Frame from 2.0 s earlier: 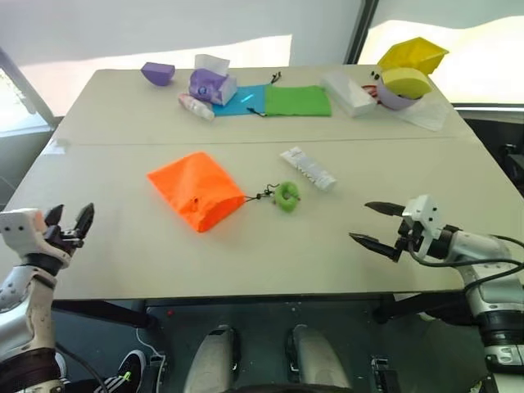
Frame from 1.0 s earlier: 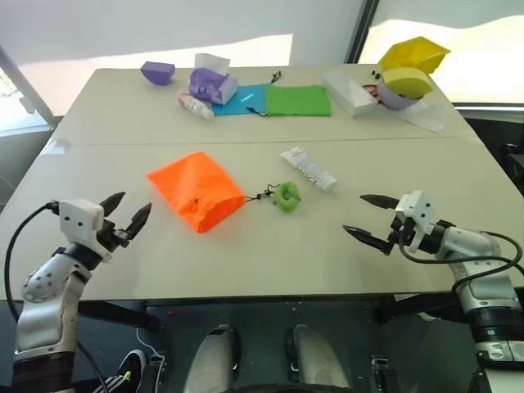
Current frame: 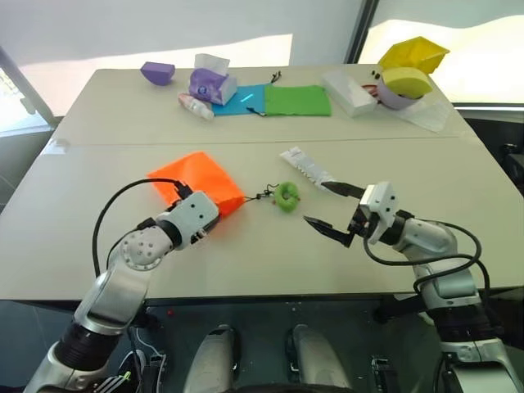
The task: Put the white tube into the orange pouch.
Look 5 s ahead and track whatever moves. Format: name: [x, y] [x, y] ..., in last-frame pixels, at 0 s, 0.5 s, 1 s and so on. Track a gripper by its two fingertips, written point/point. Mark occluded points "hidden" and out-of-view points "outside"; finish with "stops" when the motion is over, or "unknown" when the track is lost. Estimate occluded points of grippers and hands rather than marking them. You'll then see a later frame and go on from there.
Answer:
white tube: [309, 169] [309, 169] [309, 169] [309, 169] [302, 174] [259, 228] [245, 222] [226, 215] [208, 208] hidden hidden
left gripper: [208, 201]/[219, 214] [206, 201]/[210, 205] [208, 198]/[211, 201] [208, 201]/[211, 204] [210, 201]/[213, 204] [212, 201]/[215, 204] [212, 201]/[215, 205] [211, 205]/[215, 208] [211, 205]/[215, 209] [213, 204]/[216, 207] [218, 202]/[222, 206]
right gripper: [320, 183]/[303, 216] [330, 167]/[308, 196] [327, 166]/[309, 185] [327, 175]/[314, 188] [326, 184]/[315, 195] [292, 229]/[282, 249] [273, 223]/[262, 241] [251, 217]/[239, 233] [232, 208]/[223, 222] [227, 202]/[219, 214] [215, 211]/[209, 223]

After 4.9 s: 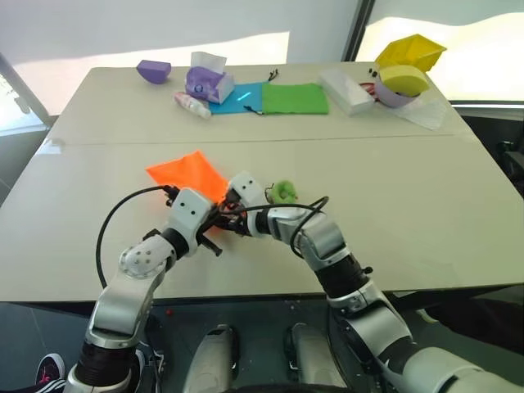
orange drawstring pouch: [193, 187] [184, 195] [180, 198] stops
green ring pull: [283, 195] [283, 195] [281, 195] [281, 194] [281, 194] [281, 194] [279, 194] [277, 192] [280, 190] [280, 187] [280, 185]
left gripper: [218, 202]/[222, 205] [217, 205]/[221, 209] [214, 212]/[218, 216] [212, 216]/[216, 220] [211, 219]/[215, 223] [208, 226]/[212, 230] [205, 227]/[209, 230] [206, 227]/[210, 230] [216, 215]/[225, 225] [237, 189]/[247, 203] [248, 183]/[258, 197]
right gripper: [217, 209]/[210, 220] [208, 218]/[203, 230] [204, 218]/[200, 231] [202, 215]/[196, 233] [213, 212]/[200, 244] [246, 209]/[233, 241] [270, 191]/[259, 212] [274, 191]/[269, 198] [281, 189]/[276, 195] [282, 186]/[277, 192] [282, 184]/[277, 190]

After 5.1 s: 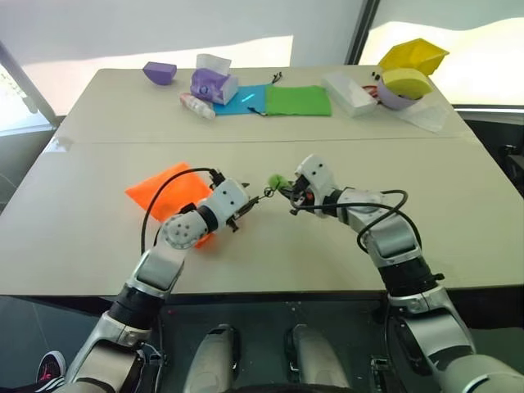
orange drawstring pouch: [179, 201] [179, 201] [178, 201] [178, 201] [178, 201] [197, 193] [208, 192] [207, 197] [209, 197] [208, 195] [202, 196]
green ring pull: [280, 184] [280, 184] [279, 183] [279, 183] [281, 179] [317, 146] [325, 136] [300, 162] [287, 169] [294, 146] [305, 129]
left gripper: [250, 183]/[260, 197] [249, 189]/[256, 199] [248, 195]/[253, 201] [247, 197]/[252, 201] [247, 198]/[251, 201] [225, 212]/[230, 216] [218, 211]/[223, 216] [227, 187]/[232, 193] [244, 176]/[254, 195] [261, 184]/[273, 205] [257, 210]/[261, 214]
right gripper: [282, 183]/[277, 189] [281, 183]/[276, 189] [281, 183]/[276, 188] [281, 183]/[276, 188] [283, 179]/[279, 184] [318, 147]/[314, 153] [327, 137]/[323, 145] [304, 161]/[298, 174] [292, 166]/[285, 181] [298, 143]/[291, 158] [308, 128]/[301, 141]

